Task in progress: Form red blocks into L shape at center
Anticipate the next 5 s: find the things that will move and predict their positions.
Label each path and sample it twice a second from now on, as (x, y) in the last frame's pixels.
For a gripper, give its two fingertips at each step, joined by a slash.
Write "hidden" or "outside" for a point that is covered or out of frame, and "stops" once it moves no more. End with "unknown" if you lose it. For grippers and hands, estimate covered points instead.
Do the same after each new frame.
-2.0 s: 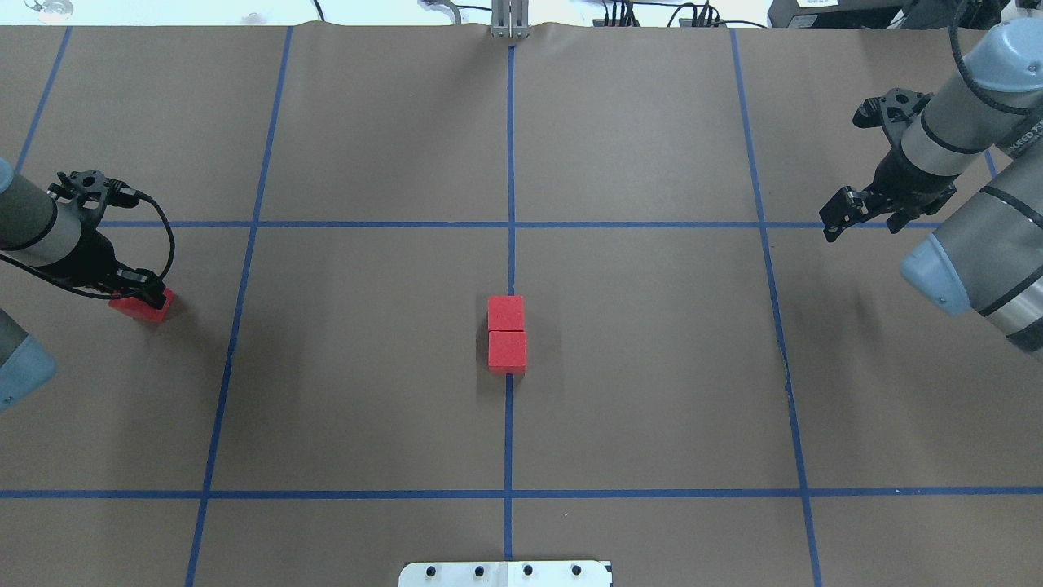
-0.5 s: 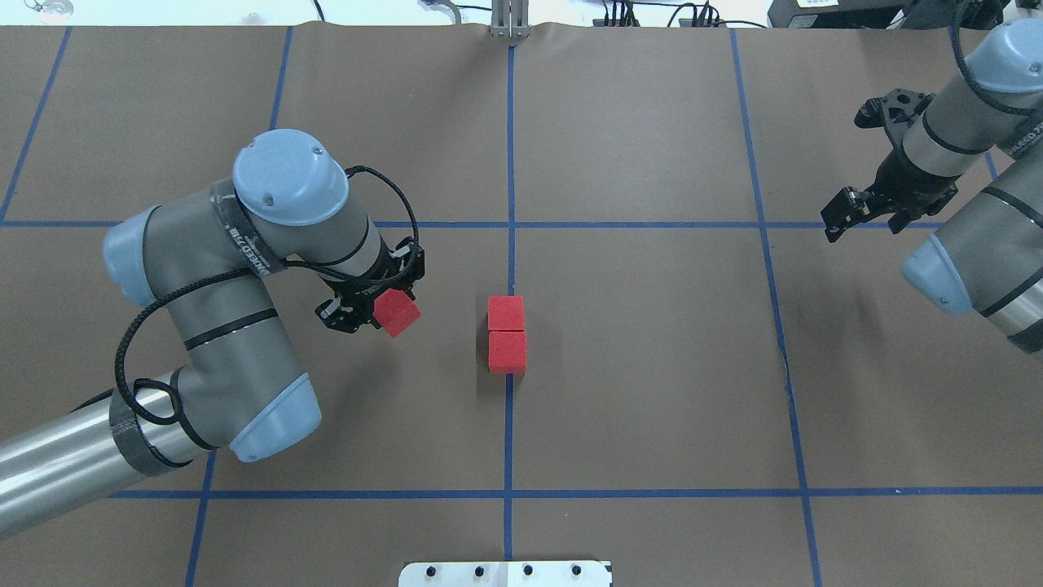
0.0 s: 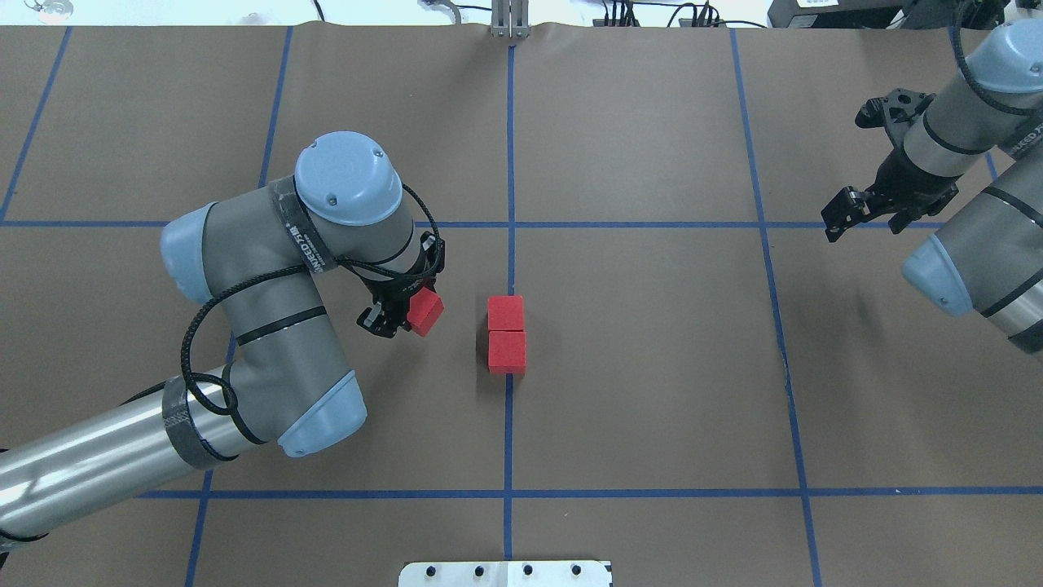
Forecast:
red cube: (420, 311) (433, 312) (441, 312) (447, 303) (459, 300) (462, 302) (465, 306) stops
robot's left gripper: (407, 324)/(430, 295) (425, 331)/(445, 301) (430, 327)/(445, 296) (444, 321)/(453, 288) (457, 318)/(463, 285) (460, 320)/(465, 287) (462, 323)/(467, 290) (465, 324)/(469, 292) stops

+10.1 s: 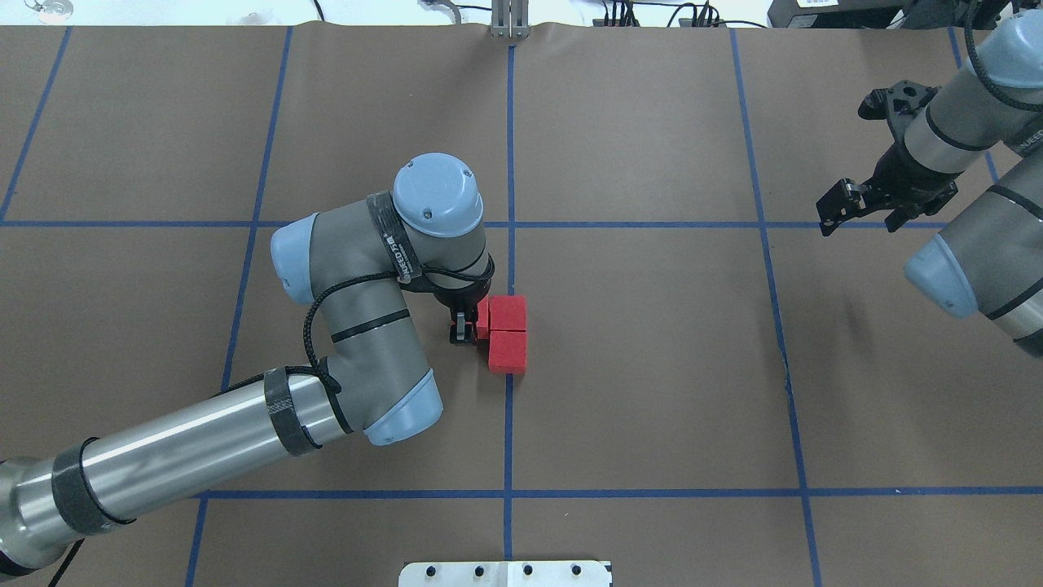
robot's left gripper: (472, 334)/(474, 302) (473, 334)/(475, 302) (473, 334)/(475, 302) (476, 333)/(478, 301) (476, 342)/(480, 287) (475, 340)/(481, 283) (405, 360)/(432, 300) (217, 343)/(278, 297) (45, 242)/(123, 227) outside outside
robot's right gripper: (826, 231)/(886, 227) (826, 232)/(886, 227) (826, 232)/(886, 227) (826, 232)/(886, 227) (826, 231)/(886, 227) (826, 231)/(886, 227) (828, 232)/(888, 228) (839, 221)/(900, 218) (889, 179)/(953, 180) (972, 170)/(1036, 169) (1010, 185)/outside

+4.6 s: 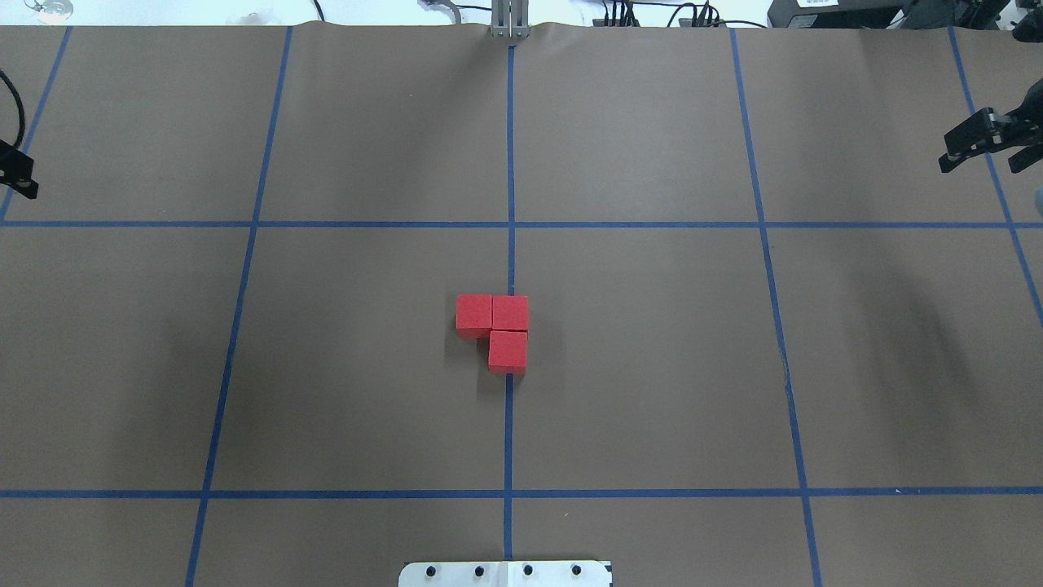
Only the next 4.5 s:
robot's right gripper: (980, 173)/outside (1014, 184)/outside (1025, 193)/outside (1021, 184)/outside (1016, 173)/outside stops

